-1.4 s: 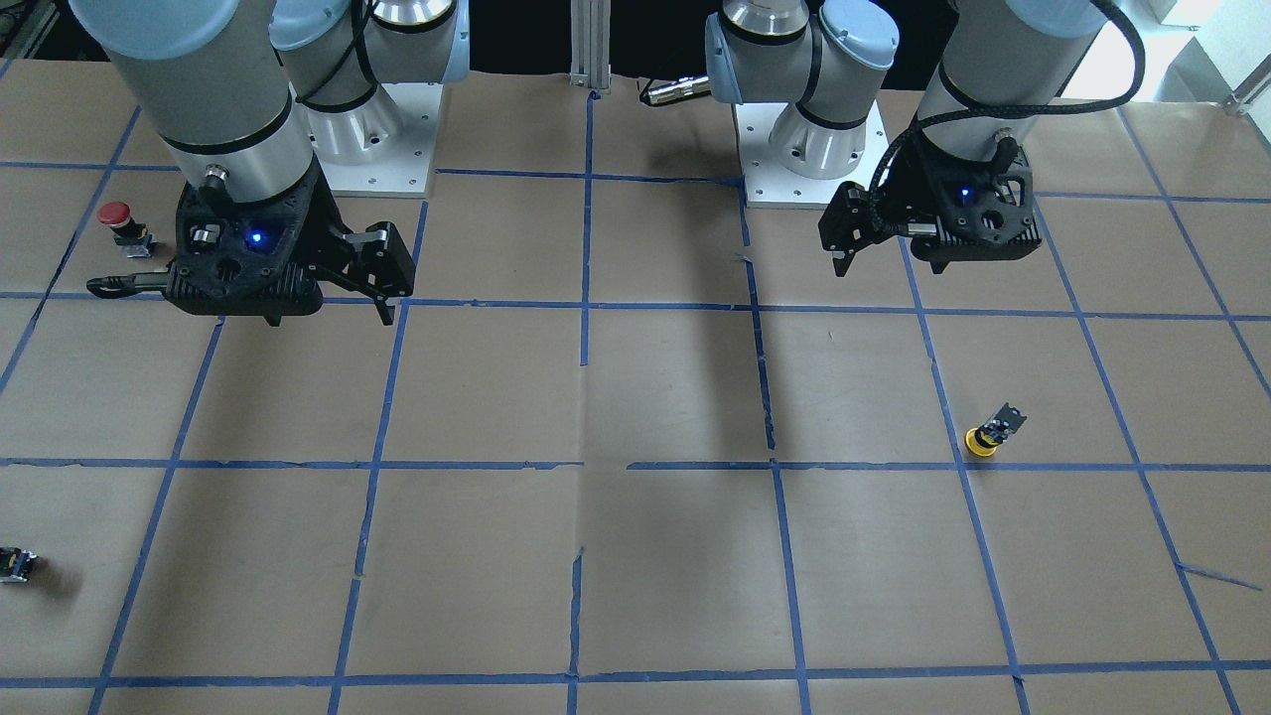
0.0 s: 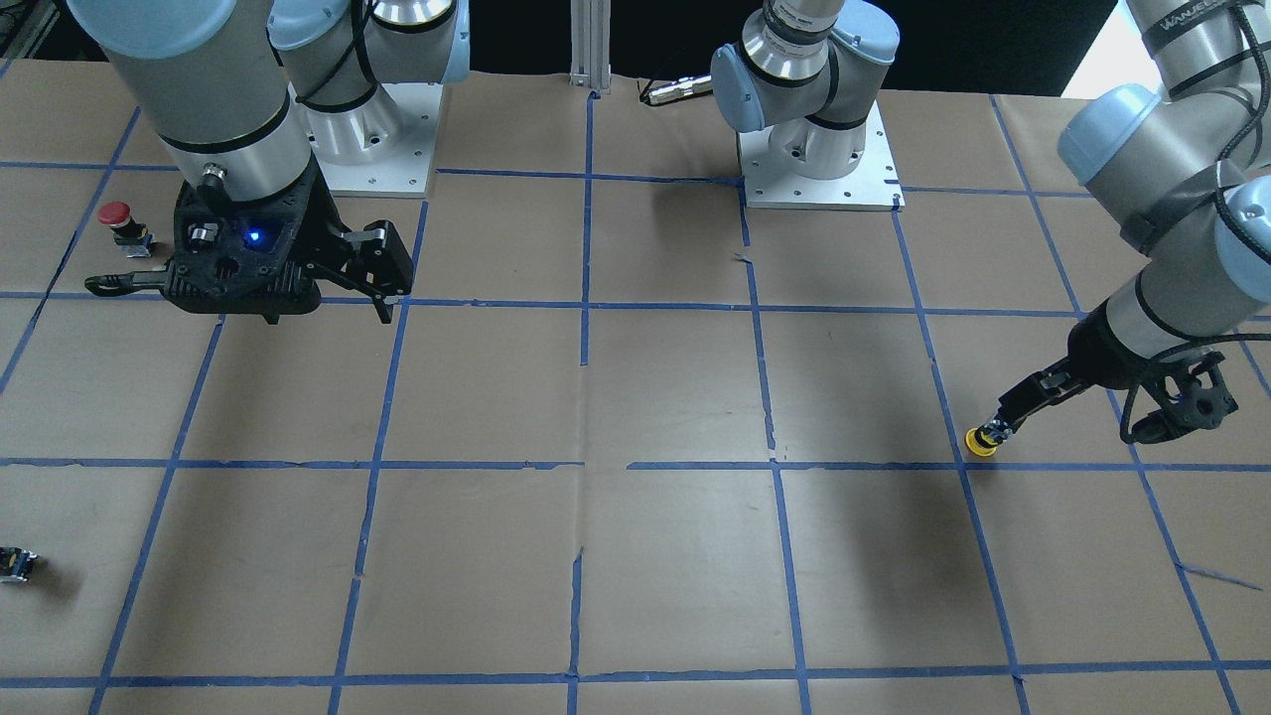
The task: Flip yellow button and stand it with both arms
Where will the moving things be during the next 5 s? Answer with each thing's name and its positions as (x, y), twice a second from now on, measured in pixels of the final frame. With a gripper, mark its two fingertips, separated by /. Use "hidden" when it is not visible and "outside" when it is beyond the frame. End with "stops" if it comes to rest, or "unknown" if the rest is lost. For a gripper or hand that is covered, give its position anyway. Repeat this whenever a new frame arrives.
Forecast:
yellow push button: (995, 429) (995, 429) (995, 429) (995, 429) (995, 429) (990, 429) (976, 420) (962, 410) (878, 385) (764, 353) (693, 328)
robot's left gripper: (1069, 387)/(1006, 415) (1070, 395)/(1007, 416) (1038, 408)/(972, 414) (1037, 416)/(968, 414) (1025, 417)/(970, 411) (1005, 414)/(982, 411) (1013, 414)/(989, 411) (985, 395)/(964, 397) (897, 359)/(884, 365) (773, 319)/(767, 327) (681, 278)/(678, 287)
robot's right gripper: (385, 317)/(282, 317) (385, 317)/(282, 316) (384, 316)/(281, 316) (383, 316)/(280, 315) (382, 316)/(279, 316) (382, 316)/(279, 316) (381, 317)/(278, 316) (381, 317)/(278, 316) (382, 317)/(279, 317) (378, 318)/(275, 318) (324, 326)/(225, 320)

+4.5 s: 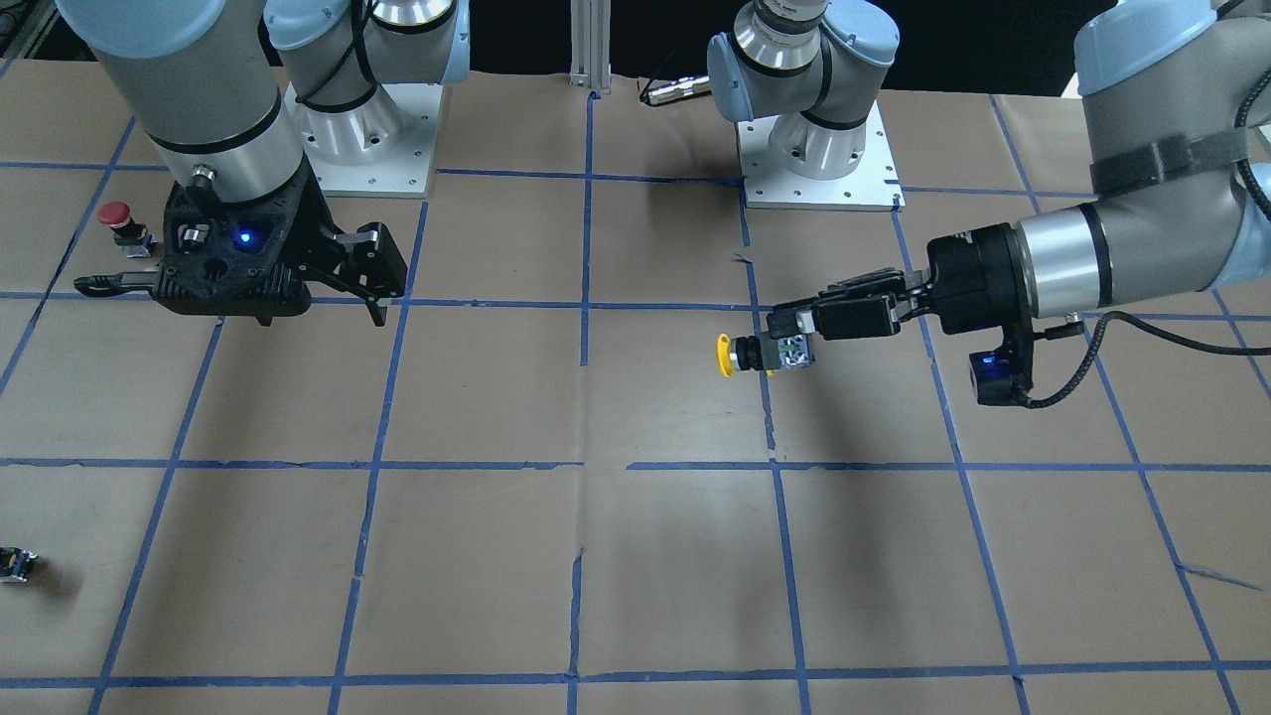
yellow push button: (765, 353) (693, 328) (622, 302) (551, 276) (539, 272) (534, 270) (530, 268) (529, 268) (477, 284) (402, 306) (328, 329)
robot's left gripper: (774, 319)/(768, 328) (681, 279)/(679, 288) (604, 253)/(603, 263) (562, 240)/(562, 250) (546, 230)/(546, 240) (544, 228)/(544, 238) (544, 228)/(543, 238) (543, 228)/(543, 237) (546, 216)/(546, 232) (583, 193)/(584, 230) (683, 289)/(659, 329)
robot's right gripper: (379, 318)/(276, 318) (325, 326)/(225, 320) (310, 300)/(251, 302) (368, 227)/(374, 241) (438, 245)/(454, 244) (459, 271)/(474, 263) (510, 268)/(514, 266) (528, 271)/(528, 270) (519, 270)/(519, 269) (410, 308)/(412, 308) (346, 337)/(327, 341)

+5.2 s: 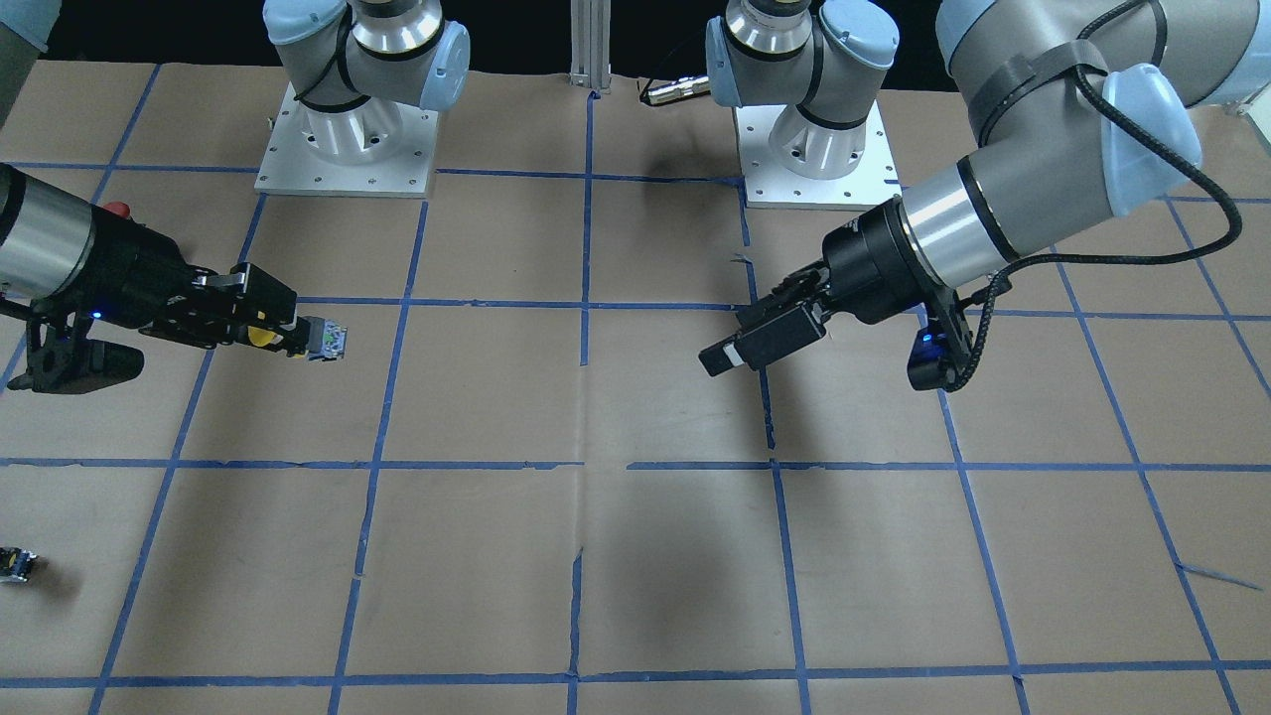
yellow push button: (298, 338) (193, 349) (100, 352) (47, 339) (62, 348) (73, 354) stops
robot's left gripper: (739, 325)/(705, 364) (892, 368)/(824, 392) (953, 326)/(871, 342) (954, 297)/(871, 312) (930, 317)/(843, 326) (911, 311)/(823, 317) (910, 303)/(822, 308) stops
robot's right gripper: (314, 336)/(290, 343) (211, 348)/(181, 361) (120, 348)/(92, 367) (55, 332)/(34, 356) (70, 339)/(54, 363) (92, 344)/(72, 376) (70, 310)/(24, 371) (27, 261)/outside (94, 250)/outside (284, 255)/(184, 302) (343, 262)/(240, 278)

